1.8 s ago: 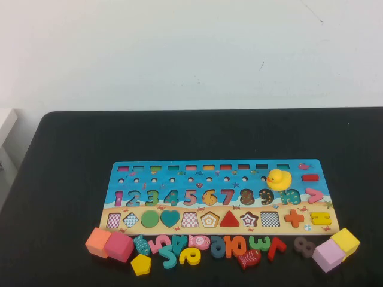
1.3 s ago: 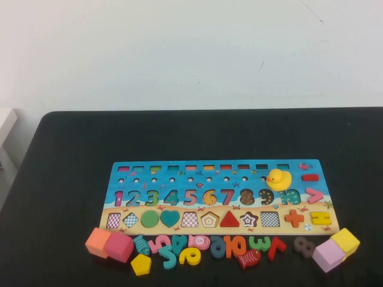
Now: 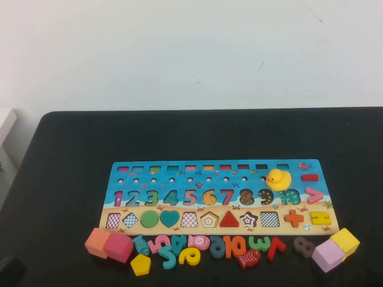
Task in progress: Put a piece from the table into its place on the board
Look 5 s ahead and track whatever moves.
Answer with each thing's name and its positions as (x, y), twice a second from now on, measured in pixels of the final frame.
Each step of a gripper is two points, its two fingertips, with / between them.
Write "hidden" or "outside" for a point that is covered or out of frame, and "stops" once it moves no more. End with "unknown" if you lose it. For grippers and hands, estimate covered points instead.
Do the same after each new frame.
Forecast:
yellow pentagon piece: (141, 265) (141, 265) (141, 265) hidden hidden hidden (138, 274) hidden hidden (214, 226) (211, 221)
robot's left gripper: (21, 263)/(21, 263) (87, 210)/(87, 210) (141, 233)/(141, 233) (133, 263)/(156, 274) (144, 265)/(167, 272) (145, 256)/(167, 263) (144, 259)/(159, 265) (143, 241)/(158, 249) (178, 187)/(192, 195) (215, 220)/(229, 228) (213, 213)/(227, 219)

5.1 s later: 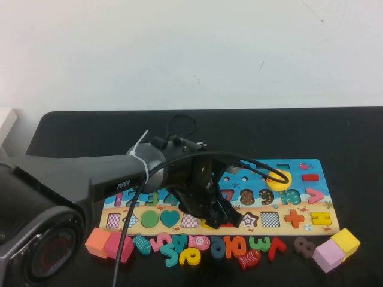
robot's left gripper: (212, 215)/(227, 222) (211, 215)/(226, 221) (211, 215)/(226, 221) (212, 214)/(227, 218) (210, 215)/(227, 219) (207, 219)/(224, 224) (205, 216)/(228, 222) (210, 211)/(230, 216) (215, 218)/(216, 218) (199, 218)/(199, 218) (203, 224)/(203, 224)

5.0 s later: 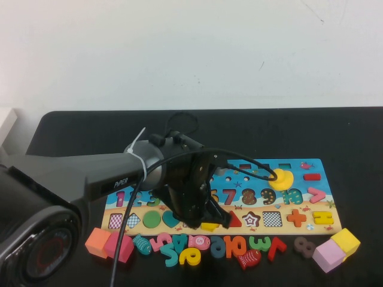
robot's left gripper: (203, 224)/(203, 224) (211, 219)/(211, 219) (217, 149)/(217, 149) (160, 191)/(160, 191) (55, 252)/(56, 252) (20, 285)/(20, 285) outside outside stops

